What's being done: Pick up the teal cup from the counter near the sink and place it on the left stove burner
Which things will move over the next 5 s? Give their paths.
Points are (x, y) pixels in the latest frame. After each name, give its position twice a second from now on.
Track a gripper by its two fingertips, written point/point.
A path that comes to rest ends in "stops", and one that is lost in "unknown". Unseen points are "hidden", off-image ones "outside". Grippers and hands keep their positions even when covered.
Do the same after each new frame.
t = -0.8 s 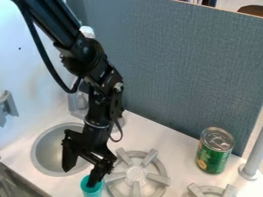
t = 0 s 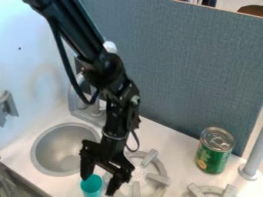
teal cup: (92, 189) (92, 189) (90, 189) (87, 189) (81, 185) (92, 167) (110, 154) (122, 158) (133, 161) (134, 164) (137, 165)
black robot gripper: (84, 179)/(109, 195) (84, 192)/(107, 195) (82, 191)/(105, 195) (81, 190)/(98, 195) (80, 186)/(89, 192) (93, 167)/(99, 173) (112, 154)/(117, 160) (122, 157)/(128, 163) (133, 159)/(138, 165) (135, 162)/(140, 168) (129, 159)/(143, 170)

